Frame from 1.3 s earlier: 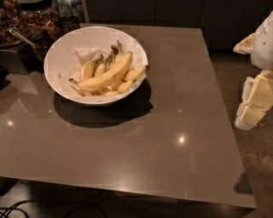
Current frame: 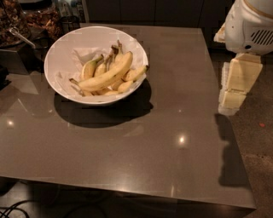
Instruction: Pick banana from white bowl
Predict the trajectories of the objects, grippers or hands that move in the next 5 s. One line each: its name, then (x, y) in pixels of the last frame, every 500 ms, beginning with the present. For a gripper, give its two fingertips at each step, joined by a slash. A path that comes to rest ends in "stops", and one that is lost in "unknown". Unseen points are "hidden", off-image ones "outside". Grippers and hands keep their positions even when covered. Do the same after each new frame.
robot gripper: (226, 113)/(215, 40) (214, 108)/(201, 36) (196, 101)/(183, 30) (172, 97)/(161, 29) (154, 93)/(140, 28) (145, 89)/(129, 29) (136, 86)/(119, 31) (127, 85)/(110, 33) (119, 83)/(103, 36) (114, 82)/(98, 40) (114, 86)/(97, 47)

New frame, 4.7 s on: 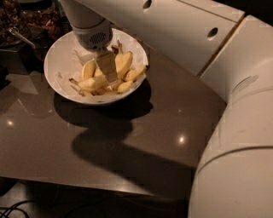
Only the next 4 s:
robot gripper: (113, 83)/(96, 43) (114, 87)/(98, 49) (114, 88)/(100, 58) (114, 88)/(104, 68) (115, 88)/(107, 72) (117, 88)/(110, 73) (118, 88)/(111, 72) (119, 89)/(113, 72) (121, 94)/(115, 76)

